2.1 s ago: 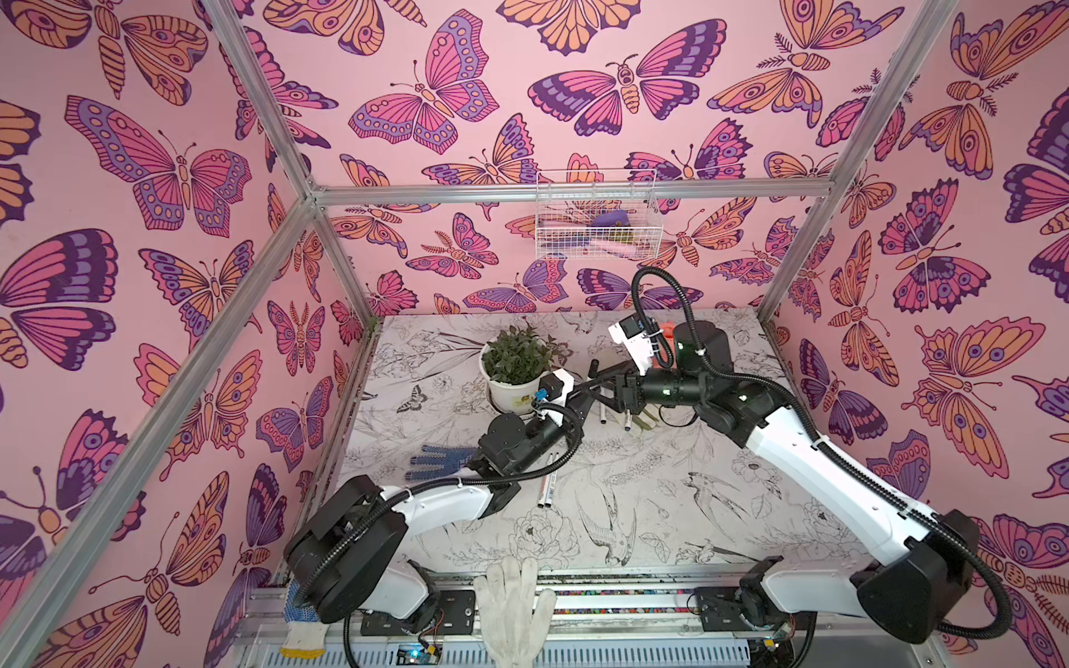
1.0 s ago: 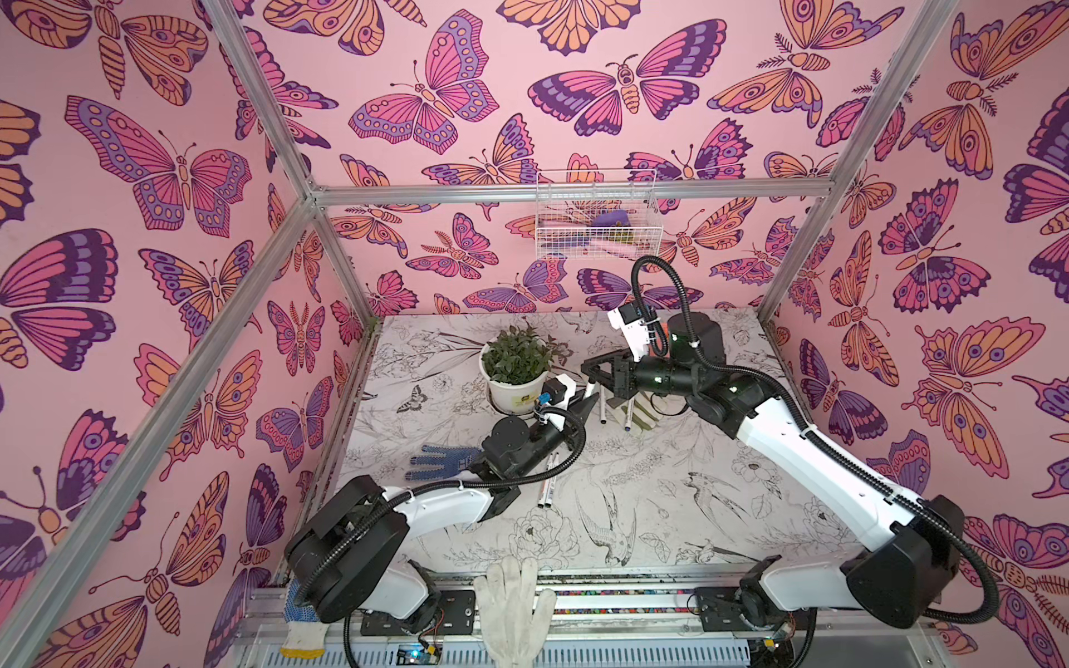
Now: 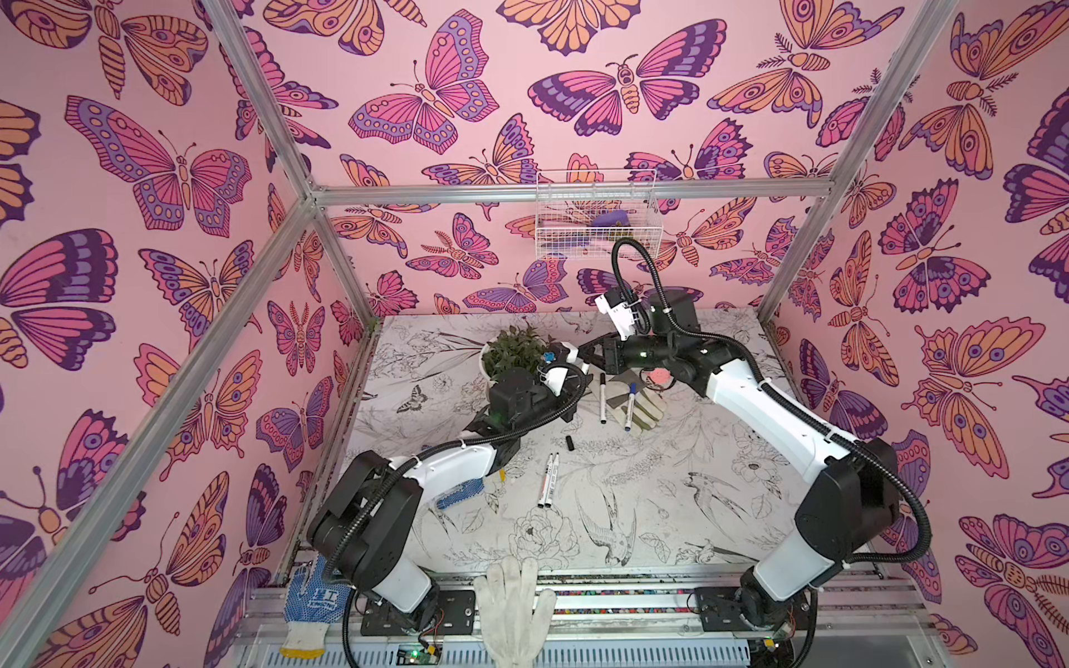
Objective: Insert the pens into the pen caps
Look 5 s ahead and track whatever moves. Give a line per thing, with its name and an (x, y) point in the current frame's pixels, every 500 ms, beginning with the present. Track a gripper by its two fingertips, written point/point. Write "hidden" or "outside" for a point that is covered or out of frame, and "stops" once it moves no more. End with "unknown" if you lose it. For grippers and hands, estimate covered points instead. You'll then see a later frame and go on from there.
white marker with black cap: (590, 372) (594, 380) (599, 388) (604, 397) (615, 400) (621, 404) stops
left gripper: (585, 376)/(593, 379) (589, 383)/(598, 387) (594, 389)/(604, 394) (599, 400)/(609, 405) (612, 402)/(621, 405) (617, 403)/(627, 407) (602, 418)/(614, 421) (575, 444)/(588, 447) (549, 470)/(562, 472) (536, 480)/(549, 482) (534, 478)/(545, 480)
right gripper: (580, 349)/(581, 357) (586, 357)/(588, 366) (593, 366)/(595, 374) (608, 364)/(612, 374) (643, 347)/(651, 359) (667, 347)/(674, 360) (665, 353)/(672, 366) (658, 359)/(664, 371) (651, 365)/(656, 376) (639, 373)/(644, 383) (624, 383)/(628, 392)

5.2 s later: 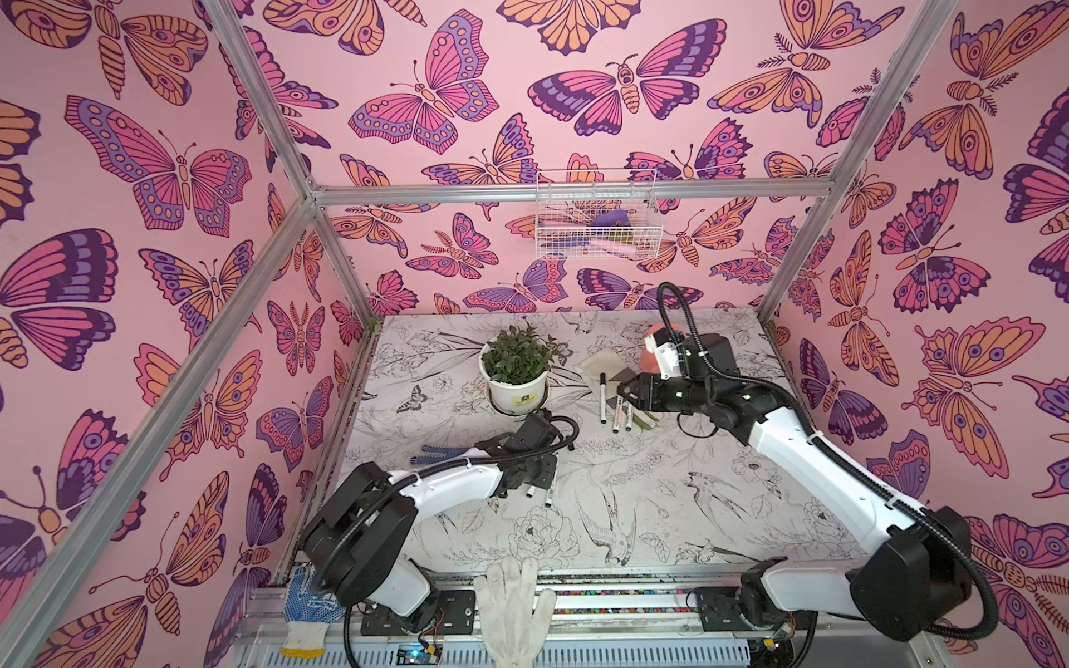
white marker pen: (536, 471) (550, 447) (564, 422) (569, 421) (566, 417) hidden hidden hidden hidden hidden (583, 415)
black pen cap: (570, 443) hidden hidden hidden (570, 443) hidden hidden hidden hidden hidden (586, 387)
left gripper: (533, 478)/(543, 479) (546, 460)/(555, 462) (559, 443)/(567, 444) (564, 442)/(573, 444) (562, 439)/(571, 441) (538, 441)/(547, 442) (520, 444)/(529, 446) (520, 448)/(528, 450) (534, 446)/(543, 448) (563, 435)/(573, 437) (580, 427)/(591, 430)
right gripper: (618, 387)/(621, 396) (594, 388)/(597, 397) (571, 389)/(573, 397) (568, 388)/(569, 396) (567, 390)/(568, 398) (564, 424)/(572, 429) (563, 444)/(575, 448) (566, 443)/(575, 446) (572, 432)/(578, 435) (578, 400)/(581, 406) (581, 380)/(583, 389)

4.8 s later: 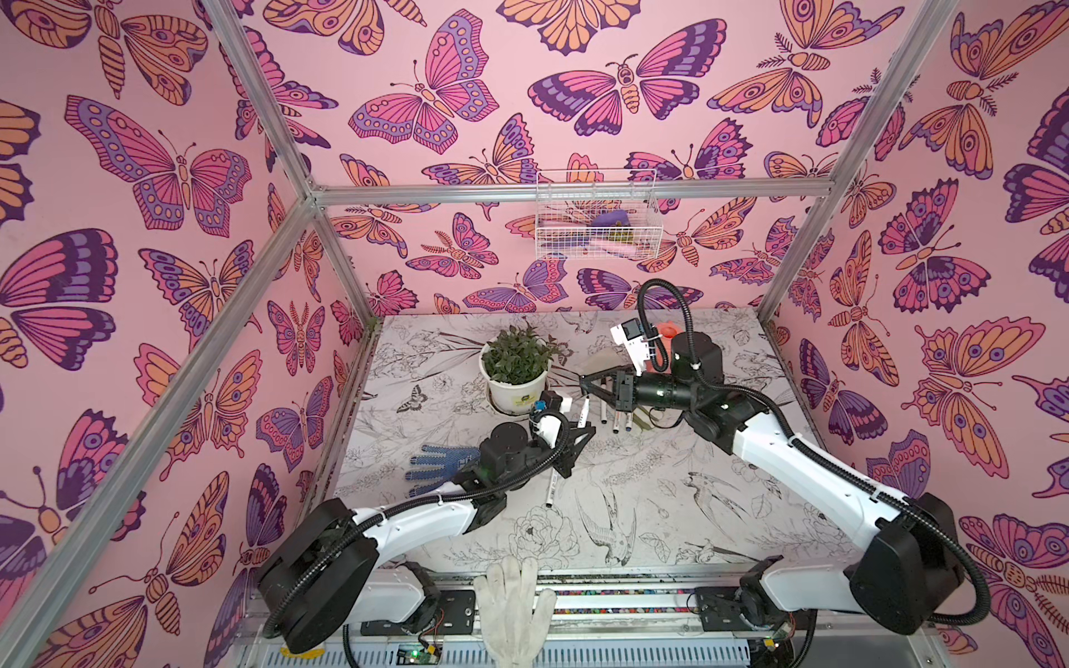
white marker pen: (583, 416) (583, 415) (584, 410) (586, 400) (586, 389) (586, 387) (586, 382) (589, 390) (589, 391) (587, 387) (582, 378)
black pen cap: (586, 387) (586, 386) (586, 383) (587, 374) (588, 362) (588, 361) (589, 359) (592, 368) (591, 369) (587, 362) (585, 356)
left gripper: (580, 428)/(591, 431) (580, 425)/(591, 428) (582, 419)/(594, 422) (585, 409)/(596, 410) (585, 397)/(596, 399) (584, 395)/(595, 396) (581, 392)/(591, 394) (585, 397)/(596, 400) (585, 397)/(596, 400) (583, 393)/(594, 395) (579, 385)/(589, 387)
right gripper: (581, 381)/(583, 389) (581, 380)/(583, 388) (582, 377)/(584, 385) (583, 369)/(585, 377) (585, 357)/(586, 366) (585, 364)/(586, 373) (585, 381)/(586, 389) (587, 371)/(589, 379) (585, 361)/(587, 370) (581, 354)/(582, 363) (578, 348)/(580, 356)

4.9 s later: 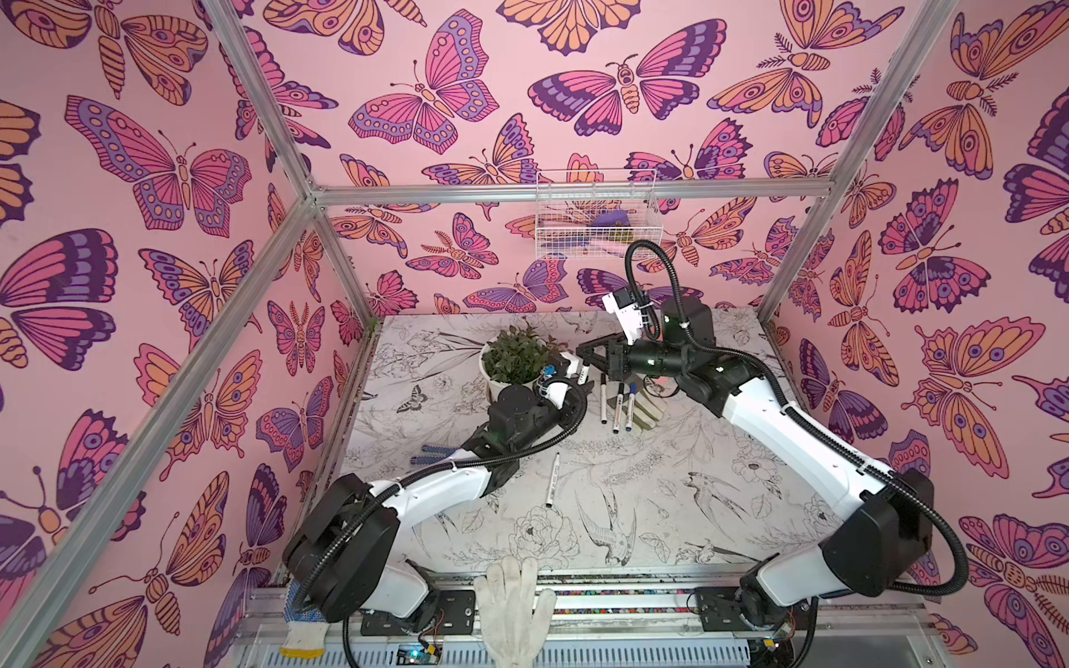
white marker pen: (583, 379) (580, 374) (584, 374) (592, 367) (601, 368) (602, 375) (600, 378) (603, 382) (611, 399) (611, 414) (611, 417)
black pen cap: (585, 356) (585, 356) (588, 358) (596, 353) (606, 351) (608, 354) (605, 356) (606, 362) (615, 383) (616, 395) (616, 397)
left gripper: (580, 386)/(590, 387) (577, 384)/(587, 386) (581, 386)/(591, 387) (588, 376)/(597, 379) (596, 374)/(605, 377) (598, 379)/(609, 382) (596, 384)/(606, 387) (598, 390)/(607, 393) (607, 403)/(615, 406) (607, 411)/(617, 412) (585, 436)/(599, 438)
right gripper: (578, 347)/(580, 356) (579, 350)/(581, 358) (583, 356)/(585, 365) (591, 350)/(593, 359) (600, 347)/(603, 355) (601, 358)/(604, 366) (621, 355)/(625, 364) (648, 345)/(655, 355) (648, 355)/(655, 365) stops

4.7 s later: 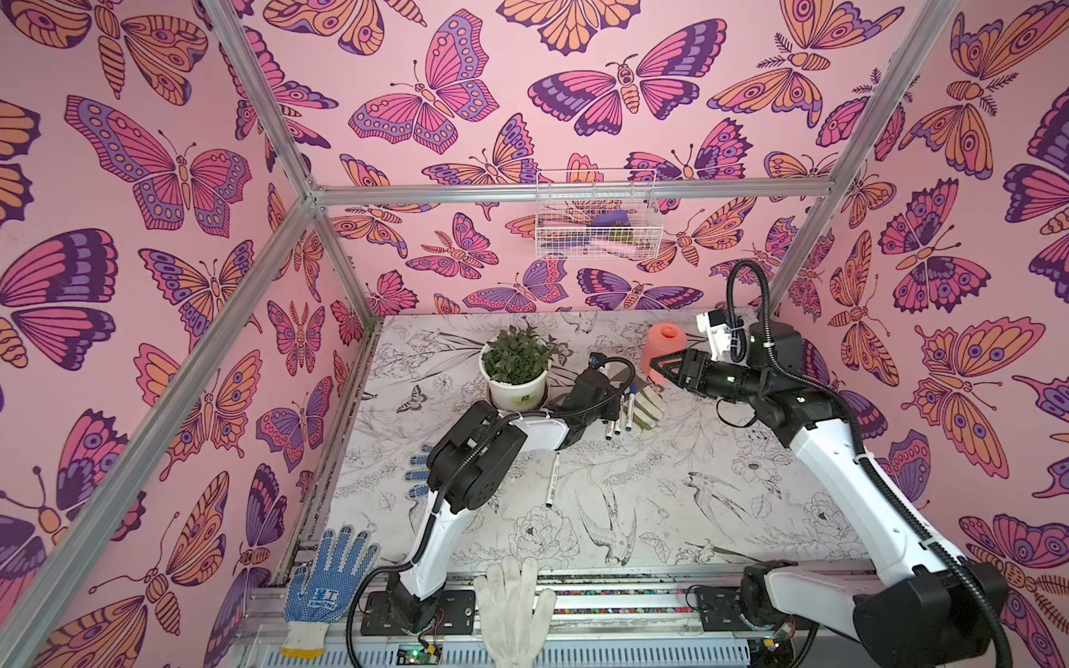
white marker pen: (553, 479) (553, 479) (553, 479) hidden (580, 408) (588, 403) (592, 407) (593, 405) hidden hidden hidden
left gripper: (605, 411)/(618, 412) (571, 453)/(586, 455) (546, 491)/(559, 492) (553, 476)/(561, 478) (570, 430)/(579, 432) (581, 415)/(591, 419) (585, 416)/(595, 419) (587, 414)/(597, 417) (545, 426)/(554, 428) (498, 442)/(506, 444) (482, 451)/(490, 452)
right gripper: (651, 359)/(658, 369) (645, 366)/(651, 376) (640, 371)/(645, 381) (626, 380)/(631, 389) (598, 398)/(602, 406) (587, 396)/(591, 404) (586, 392)/(590, 401) (587, 392)/(591, 401) (573, 405)/(578, 413) (548, 424)/(557, 431) (534, 425)/(544, 432)

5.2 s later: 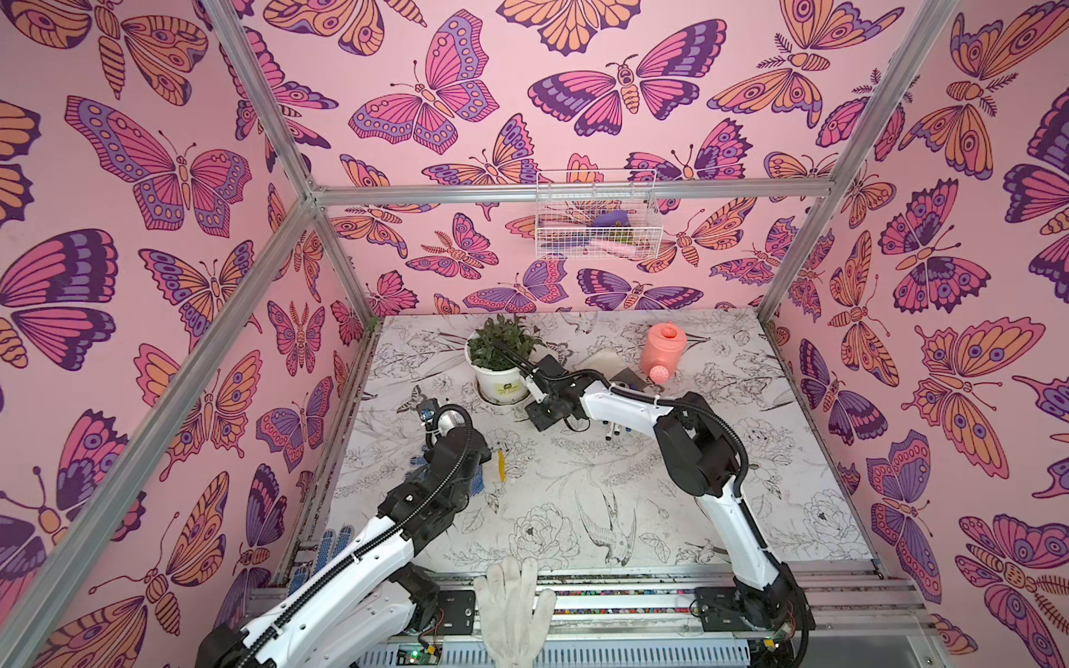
left gripper: (479, 453)/(488, 454) (484, 452)/(493, 453) (491, 448)/(499, 449) (497, 443)/(505, 445) (499, 439)/(507, 441) (497, 439)/(505, 441) (496, 439)/(504, 441) (496, 439)/(504, 441) (496, 439)/(504, 441) (501, 439)/(509, 441) (551, 419)/(563, 421)
right gripper: (531, 421)/(541, 428) (550, 437)/(556, 442) (570, 458)/(577, 463) (584, 473)/(590, 478) (579, 485)/(586, 490) (566, 468)/(572, 473) (562, 460)/(568, 465) (569, 461)/(576, 466) (567, 456)/(574, 461) (568, 454)/(575, 459) (605, 359)/(606, 366)

